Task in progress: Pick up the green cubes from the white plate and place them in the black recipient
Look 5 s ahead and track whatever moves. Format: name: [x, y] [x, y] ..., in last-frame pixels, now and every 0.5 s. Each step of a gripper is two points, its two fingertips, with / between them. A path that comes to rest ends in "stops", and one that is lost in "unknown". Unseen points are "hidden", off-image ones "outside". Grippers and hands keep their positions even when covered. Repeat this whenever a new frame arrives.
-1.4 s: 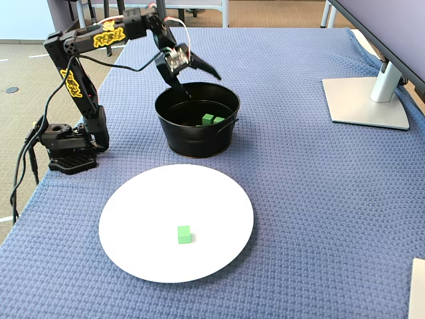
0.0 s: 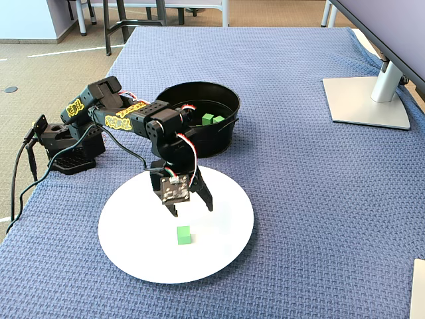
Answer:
green cube: [184, 235] [184, 235] [184, 235] [183, 235] [178, 233] [177, 187] [177, 119] [177, 107] hidden hidden hidden
gripper: [180, 219]/[203, 216] [178, 226]/[200, 222] [173, 234]/[195, 229] [175, 238]/[193, 234] [176, 238]/[179, 237] [169, 193]/[171, 193] [176, 98]/[178, 96] [174, 106]/[176, 105] [183, 107]/[186, 105] [169, 97]/[170, 95] [135, 123]/[135, 123]

